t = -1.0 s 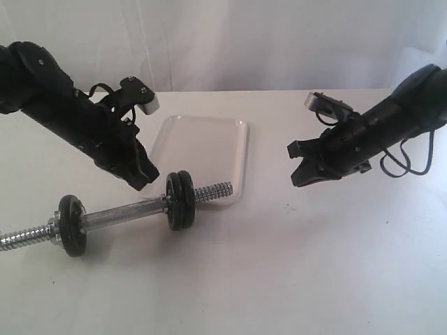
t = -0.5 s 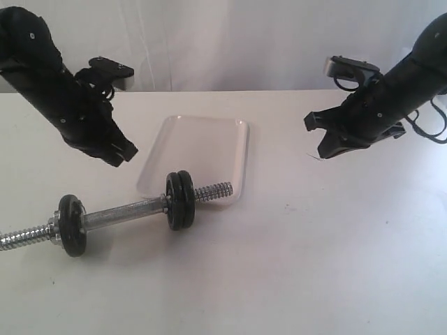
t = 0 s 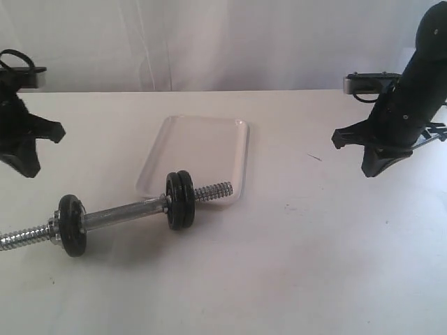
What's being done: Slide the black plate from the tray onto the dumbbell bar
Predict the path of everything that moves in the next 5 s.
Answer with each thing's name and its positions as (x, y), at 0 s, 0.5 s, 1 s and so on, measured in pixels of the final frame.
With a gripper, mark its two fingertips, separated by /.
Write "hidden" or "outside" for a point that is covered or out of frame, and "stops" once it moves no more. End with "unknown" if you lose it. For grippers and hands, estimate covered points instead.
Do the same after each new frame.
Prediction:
robot's left gripper: (32, 172)/(35, 172) outside outside outside outside outside outside outside outside outside outside
robot's right gripper: (366, 174)/(366, 174) (401, 186)/(401, 186) (435, 159)/(435, 159) outside outside outside outside outside outside outside outside

